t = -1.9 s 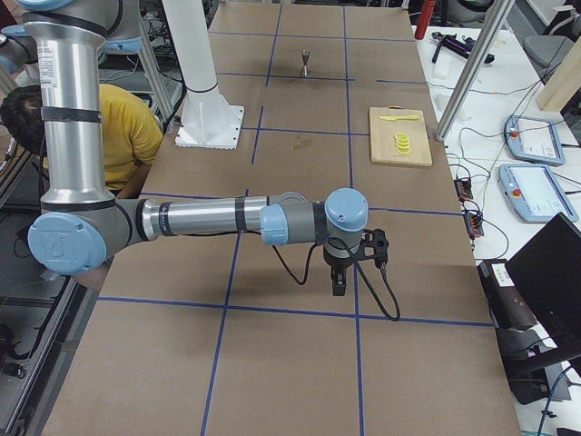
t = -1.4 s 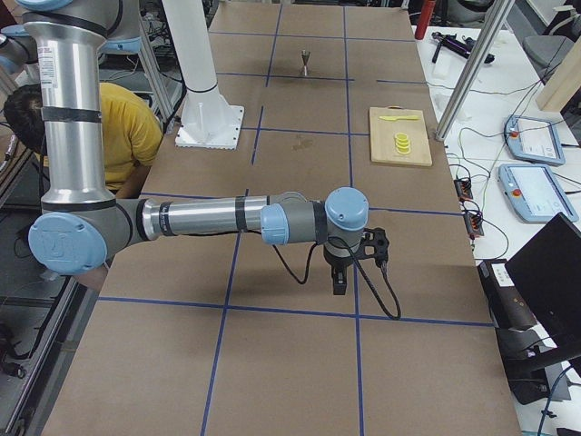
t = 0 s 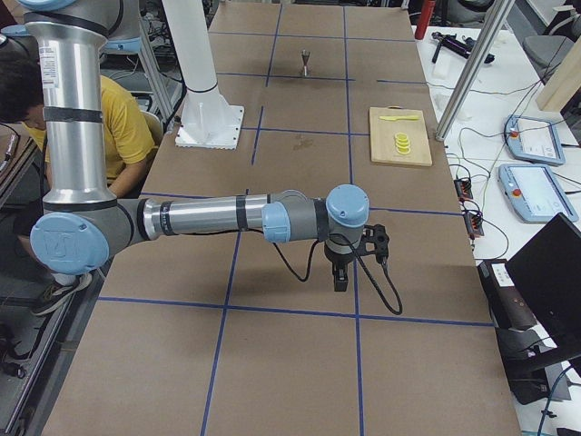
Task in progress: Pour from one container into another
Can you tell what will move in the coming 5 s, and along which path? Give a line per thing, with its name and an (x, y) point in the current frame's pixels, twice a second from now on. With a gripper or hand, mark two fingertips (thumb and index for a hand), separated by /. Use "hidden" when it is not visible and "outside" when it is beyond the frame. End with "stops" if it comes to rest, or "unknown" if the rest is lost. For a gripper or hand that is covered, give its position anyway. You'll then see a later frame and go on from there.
hand on the left: outside (33, 243)/(31, 252) outside outside outside outside (34, 251)/(32, 260) (30, 247)/(26, 256) (25, 243)/(20, 253) (21, 245)/(15, 256) (18, 250)/(10, 262)
robot's left gripper: outside outside outside outside outside outside outside (337, 6)/(332, 14) (330, 31)/(327, 38) (316, 41)/(316, 49) (308, 45)/(309, 53)

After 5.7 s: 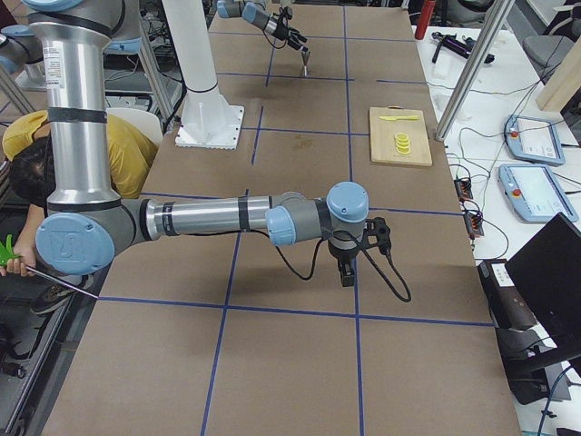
hand on the left: (13, 257)/(3, 271) (23, 240)/(17, 249) (24, 239)/(17, 248) (22, 241)/(16, 250) (23, 241)/(17, 250) stops
hand on the right: outside outside outside outside (22, 218)/(7, 227) (25, 215)/(9, 223) (23, 202)/(11, 205) (22, 204)/(10, 208) (21, 206)/(9, 211) (20, 208)/(5, 213) (19, 209)/(4, 213)
robot's left gripper: (304, 46)/(305, 54) (302, 50)/(302, 59) (301, 56)/(301, 65) (302, 62)/(302, 72) (302, 65)/(303, 74) (303, 66)/(303, 74) (304, 65)/(304, 73) (305, 66)/(305, 72) (306, 66)/(306, 70) (307, 64)/(307, 66) (308, 62)/(308, 64)

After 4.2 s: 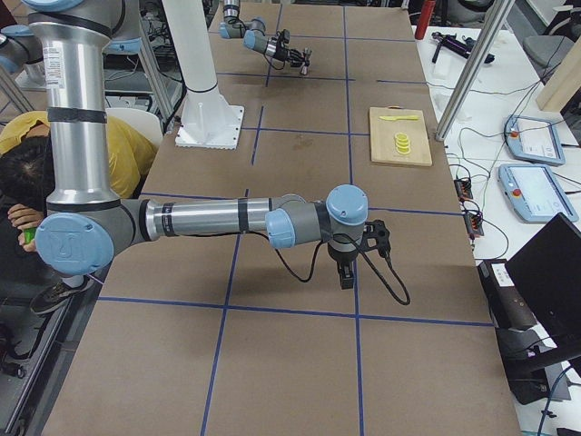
steel jigger: (305, 62) (307, 58) (307, 59) (307, 60) (306, 67) (307, 73) (309, 77) (312, 81) (315, 83) (319, 85) (321, 88)
hand on the right: (21, 206)/(8, 212) (19, 209)/(4, 214) (19, 208)/(4, 211) (18, 206)/(4, 208) (23, 213)/(12, 215) outside outside outside outside (38, 212)/(29, 215) (39, 211)/(29, 215)
robot's left gripper: (306, 66)/(307, 69) (308, 63)/(308, 66) (308, 61)/(307, 63) (308, 65)/(307, 67) (308, 72)/(307, 74) (308, 79)/(307, 81) (312, 83)/(311, 86) (314, 86)/(313, 88) (318, 84)/(316, 87) (324, 88)/(321, 91) (325, 95)/(322, 98)
robot's right gripper: (339, 254)/(344, 283) (340, 253)/(345, 282) (343, 246)/(350, 276) (341, 237)/(351, 265) (339, 217)/(350, 243) (327, 194)/(335, 220) (308, 166)/(310, 191) (291, 162)/(290, 183) (286, 167)/(284, 187) (280, 169)/(280, 188) (281, 179)/(280, 198)

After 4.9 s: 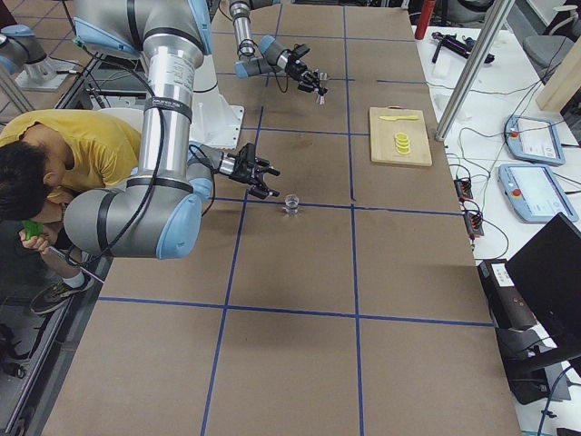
hand on the left: (33, 234)/(25, 243) (36, 234)/(27, 241) (39, 234)/(29, 239) (42, 233)/(32, 238) (44, 232)/(33, 237) stops
robot's right gripper: (280, 175)/(279, 194) (282, 185)/(281, 204) (282, 191)/(282, 210) (282, 191)/(281, 210) (282, 194)/(282, 213) (288, 194)/(287, 213) (291, 195)/(290, 213) (293, 195)/(292, 213) (294, 197)/(293, 215) stops

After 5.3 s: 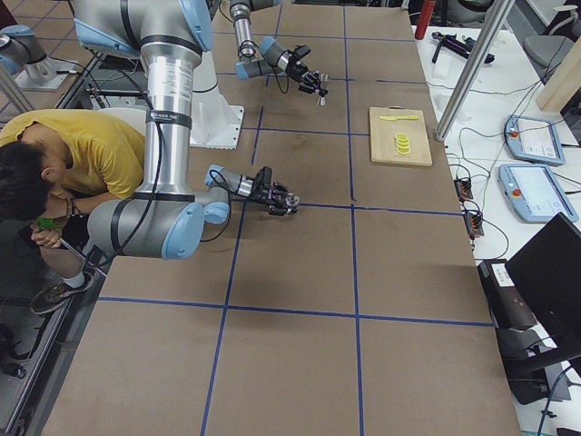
steel jigger: (321, 90) (321, 90) (320, 91) (315, 93) (307, 97) (299, 101) (297, 102) (295, 103) (295, 103) (298, 101) (300, 100)
small clear glass cup: (292, 203) (294, 189) (295, 174) (297, 152) (298, 123) (300, 94) (301, 89) (302, 85) (304, 83) stops
robot's left gripper: (326, 96)/(323, 98) (326, 95)/(323, 98) (325, 96)/(323, 98) (320, 101)/(317, 103) (313, 105)/(309, 107) (303, 109)/(300, 110) (300, 111)/(296, 112) (298, 111)/(295, 113) (298, 111)/(294, 112) (299, 110)/(295, 112) (303, 107)/(300, 109)
robot's right gripper: (298, 202)/(297, 212) (299, 200)/(299, 210) (300, 181)/(301, 191) (303, 150)/(304, 159) (304, 118)/(306, 127) (304, 97)/(307, 105) (305, 86)/(308, 93) (306, 85)/(309, 91) (309, 84)/(312, 90) (311, 83)/(314, 89) (313, 87)/(316, 91)

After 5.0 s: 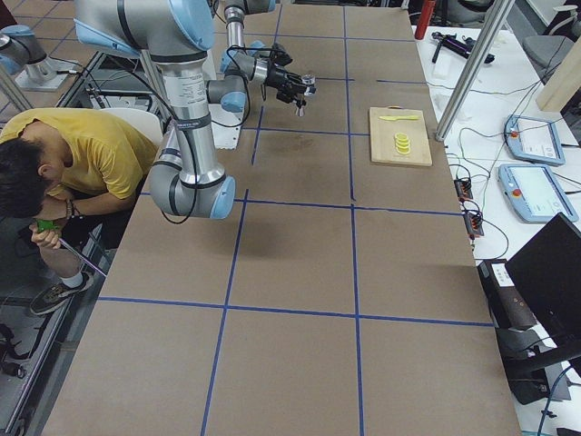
hand on the left: (45, 230)/(35, 236) (46, 230)/(35, 237) (47, 231)/(35, 238) (46, 232)/(34, 240) (43, 234)/(32, 242) stops
hand on the right: (44, 202)/(32, 208) (40, 198)/(28, 205) (36, 195)/(24, 202) (33, 195)/(20, 201) (30, 196)/(18, 200) (28, 197)/(16, 200) (30, 197)/(18, 202) (30, 198)/(18, 204) (27, 201)/(15, 207) (25, 205)/(11, 210) (29, 203)/(16, 208)

